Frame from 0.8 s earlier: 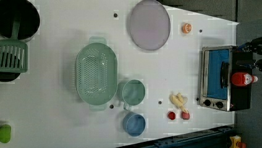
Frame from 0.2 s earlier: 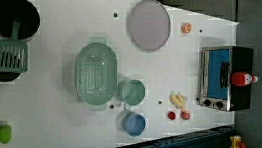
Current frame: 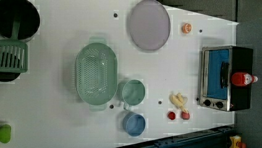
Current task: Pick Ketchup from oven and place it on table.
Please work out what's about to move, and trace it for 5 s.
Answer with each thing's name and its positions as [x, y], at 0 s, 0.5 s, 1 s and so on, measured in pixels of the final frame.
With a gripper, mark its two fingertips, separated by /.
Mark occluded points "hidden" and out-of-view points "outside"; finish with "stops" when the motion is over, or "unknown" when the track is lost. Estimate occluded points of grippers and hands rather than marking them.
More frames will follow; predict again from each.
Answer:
black robot gripper: outside [252, 75]/[257, 81] [255, 70]/[258, 85] [255, 70]/[255, 87] [251, 72]/[251, 87] [248, 73]/[248, 82] [237, 73]/[238, 83] [214, 71]/[217, 80] [188, 72]/[191, 81] [170, 72]/[173, 82] [172, 68]/[177, 82]

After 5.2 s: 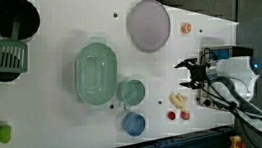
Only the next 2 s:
black robot gripper: [174, 67]/[179, 84] outside outside [245, 56]/[251, 79] [243, 57]/[248, 80]

